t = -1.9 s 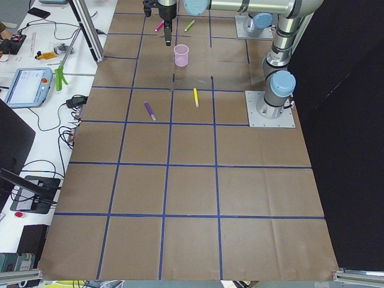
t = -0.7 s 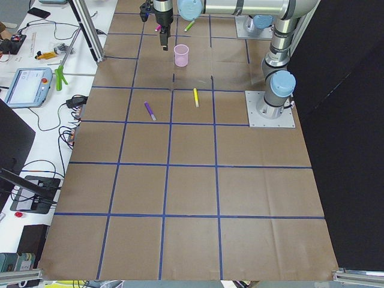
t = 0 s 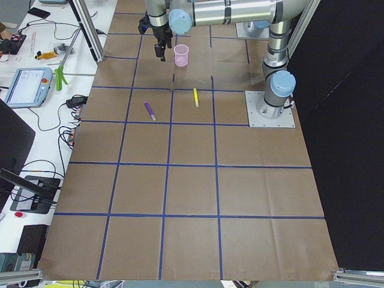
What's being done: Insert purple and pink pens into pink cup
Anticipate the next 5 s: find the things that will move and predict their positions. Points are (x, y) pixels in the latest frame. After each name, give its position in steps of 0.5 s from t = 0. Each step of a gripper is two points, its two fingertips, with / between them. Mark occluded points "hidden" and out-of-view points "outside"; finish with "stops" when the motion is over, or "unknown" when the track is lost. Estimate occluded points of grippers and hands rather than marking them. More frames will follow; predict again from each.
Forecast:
purple pen: (150, 111) (150, 111) (150, 111) (150, 111) (150, 111) (149, 111) (149, 103) (155, 83) (168, 52) (173, 39) (175, 38)
robot's left gripper: (162, 64)/(169, 52) (148, 76)/(161, 69) (138, 96)/(152, 90) (138, 109)/(152, 104) (140, 110)/(153, 104) (144, 109)/(150, 107) (145, 102)/(148, 101) (148, 75)/(151, 74) (165, 45)/(168, 44) (169, 27)/(171, 26) (170, 29)/(172, 27)
robot's right gripper: outside outside outside outside outside outside (167, 12)/(157, 9) (165, 21)/(154, 18) (165, 28)/(154, 24) (165, 28)/(155, 25) (162, 27)/(158, 25)

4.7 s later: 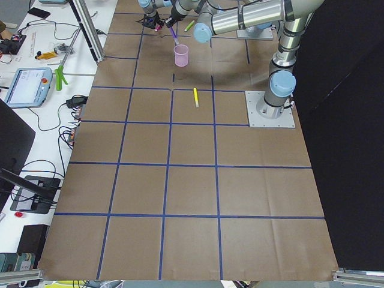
purple pen: (174, 36) (176, 40) (178, 44) (179, 48) (180, 52) stops
pink pen: (160, 25) (160, 25) (160, 25) (160, 25) (160, 25) (158, 16) (156, 7) hidden hidden hidden hidden
robot's left gripper: (168, 27)/(171, 25) (171, 29)/(173, 28) (173, 33)/(175, 31) (171, 39)/(174, 37) (171, 42)/(176, 39) (170, 40)/(180, 31) (173, 32)/(183, 21) (174, 33)/(178, 21) (180, 41)/(180, 28) (179, 41)/(179, 28) (177, 41)/(177, 29)
robot's right gripper: (164, 28)/(156, 26) (161, 26)/(159, 25) (162, 27)/(159, 26) (161, 27)/(159, 26) (161, 27)/(159, 26) (159, 24)/(157, 23) (157, 12)/(154, 11) outside outside outside (182, 17)/(179, 16)

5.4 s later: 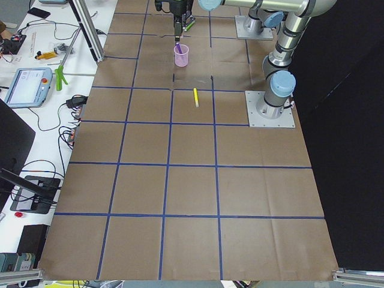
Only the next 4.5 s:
pink pen: (184, 29) (184, 38) (184, 47) (183, 51) (181, 56) stops
robot's right gripper: (181, 34)/(179, 33) (184, 44)/(182, 43) (187, 48)/(185, 46) (188, 44)/(177, 40) (175, 28)/(167, 22) (175, 7)/(172, 2) outside outside stops

